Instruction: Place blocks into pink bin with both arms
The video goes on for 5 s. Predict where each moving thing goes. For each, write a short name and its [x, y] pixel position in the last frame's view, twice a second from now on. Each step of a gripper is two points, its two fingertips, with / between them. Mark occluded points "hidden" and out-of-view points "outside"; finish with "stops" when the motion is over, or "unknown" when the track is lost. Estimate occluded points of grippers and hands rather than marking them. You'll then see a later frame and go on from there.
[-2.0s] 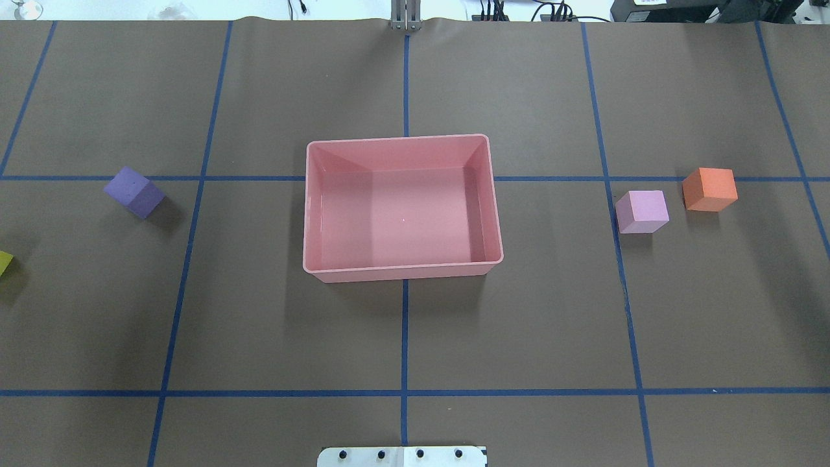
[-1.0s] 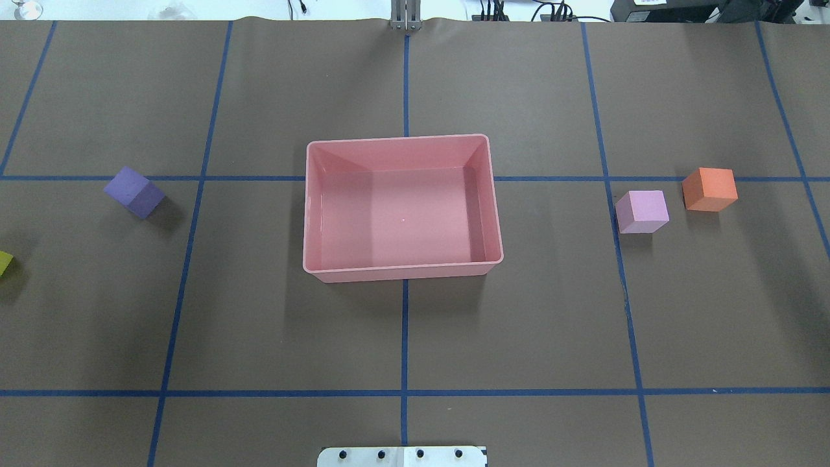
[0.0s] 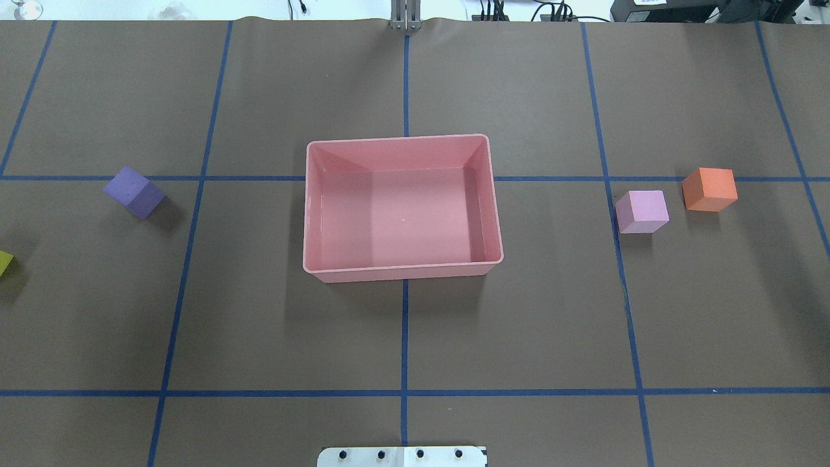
yellow block: [1, 262] [1, 262] [1, 262] [1, 262] [1, 262] [1, 249] [0, 237] [0, 224] [42, 165] [110, 116] [249, 143]
robot's left gripper: outside outside outside outside outside outside outside outside outside [97, 117]/[128, 105] [235, 148]/[267, 131]
robot's right gripper: outside outside outside outside outside outside outside outside outside [770, 134]/[819, 131] [669, 168]/[716, 169]

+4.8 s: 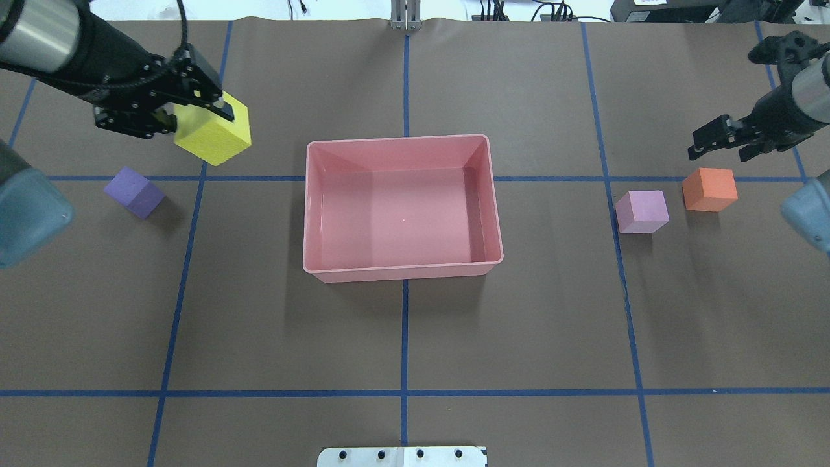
yellow block: [213, 127] [319, 174] [384, 206] [412, 228] [409, 238] [418, 241] stops
light pink block: [642, 211] [642, 211] [642, 211] [642, 209] [644, 188] [646, 134] [567, 117] [483, 142] [448, 158] [436, 183] [442, 180]
robot's left gripper: [195, 132]/[227, 115] [305, 178]/[339, 161] [384, 213]/[417, 198] [400, 226]/[433, 212] [392, 240]/[448, 219] [353, 204]/[411, 189] [203, 146]/[260, 144] [98, 123]/[152, 136] [89, 136]/[134, 155] [88, 150]/[132, 165] [109, 167]/[153, 180]
robot's right gripper: [695, 154]/[743, 155] [642, 190]/[688, 190] [625, 210]/[670, 208] [616, 216]/[659, 213] [629, 197]/[659, 196] [628, 130]/[657, 135] [543, 103]/[575, 114] [451, 140]/[485, 150] [430, 153]/[463, 161] [420, 146]/[462, 157] [411, 140]/[462, 154]

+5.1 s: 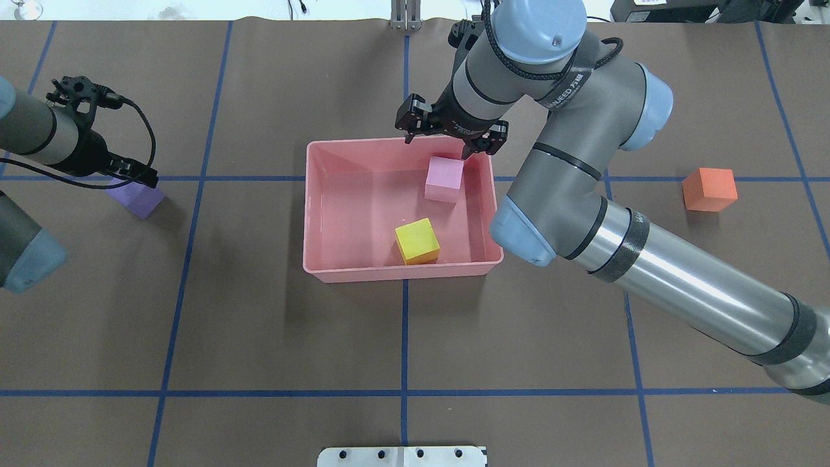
purple block: [135, 192] [134, 192] [133, 191] [134, 185] [124, 148] [229, 115] [330, 142] [382, 162] [413, 188] [431, 199] [440, 202]
orange block: [709, 189] [709, 189] [709, 189] [709, 189] [709, 189] [709, 189] [709, 189] [712, 189] [712, 189] [718, 162] [700, 123]
robot's left gripper: [110, 169]/[154, 182] [101, 176]/[144, 191] [107, 182]/[149, 195] [125, 186]/[153, 193] [114, 141]/[143, 144] [209, 102]/[244, 100] [319, 143]/[356, 138] [367, 158]/[404, 154] [399, 186]/[433, 182] [398, 193]/[450, 183] [362, 166]/[415, 161]
robot's right gripper: [411, 139]/[462, 153] [415, 129]/[466, 144] [461, 100]/[513, 118] [580, 79]/[630, 90] [677, 109]/[725, 107] [706, 145]/[752, 140] [692, 178]/[737, 172] [696, 193]/[741, 186] [694, 199]/[738, 192] [695, 187]/[726, 182] [703, 118]/[733, 119]

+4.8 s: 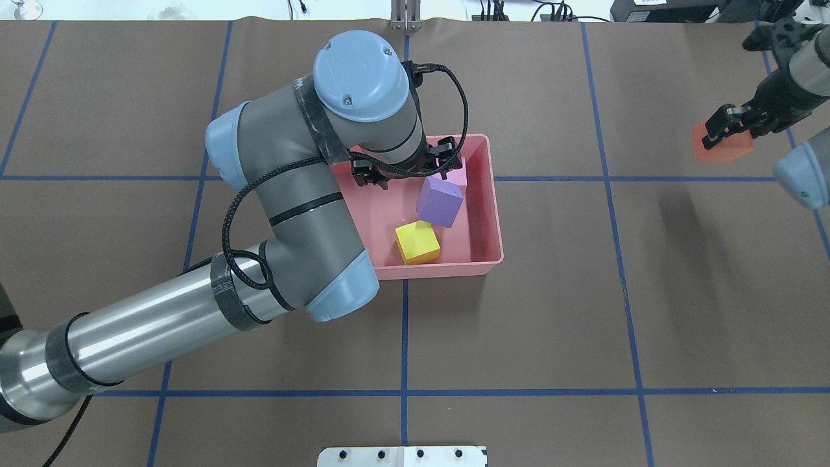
orange block: [722, 139] [658, 93] [581, 74] [477, 120] [397, 154] [385, 173] [388, 195] stops
robot's left gripper: [386, 181]/[439, 173] [290, 130]/[342, 133] [132, 80]/[183, 90] outside/[30, 76] outside outside outside outside outside outside outside
robot's right gripper: [705, 145]/[736, 142] [671, 67]/[699, 78] [554, 70]/[586, 82] [441, 127]/[476, 130] [377, 157]/[413, 158] [351, 153]/[404, 158] [342, 145]/[401, 151] [490, 125]/[535, 132] [685, 105]/[726, 105] [796, 148]/outside outside

